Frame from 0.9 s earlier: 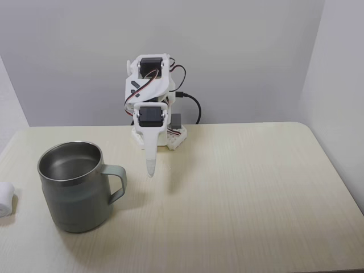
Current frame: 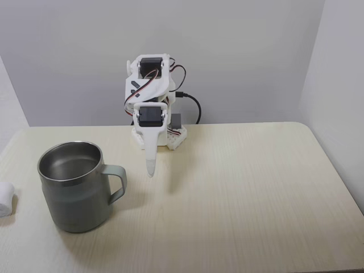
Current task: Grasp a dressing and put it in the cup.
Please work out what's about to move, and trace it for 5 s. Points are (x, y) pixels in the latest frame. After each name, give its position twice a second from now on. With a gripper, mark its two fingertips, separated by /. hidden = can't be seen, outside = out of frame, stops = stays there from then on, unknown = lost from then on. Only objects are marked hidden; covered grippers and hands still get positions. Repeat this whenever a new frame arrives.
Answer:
white gauze dressing roll: (3, 199) (3, 199) (3, 199) (3, 199) (3, 199) (3, 199) (6, 195) (4, 172) (1, 143) (34, 128) (68, 113)
white robot gripper: (151, 177)/(151, 173) (146, 127)/(147, 124) (88, 93)/(94, 89) (33, 124)/(43, 117) (0, 162)/(11, 153) (0, 195)/(12, 184) (0, 202)/(13, 191) (0, 178)/(10, 169) (0, 148)/(6, 140) (30, 134)/(40, 127) (59, 119)/(73, 113)

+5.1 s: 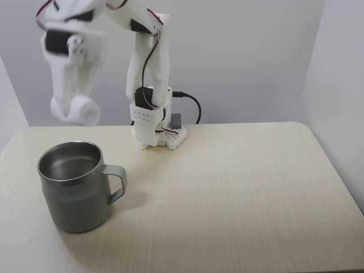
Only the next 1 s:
white robot gripper: (65, 116)/(80, 110) (54, 127)/(76, 121) (42, 138)/(72, 132)

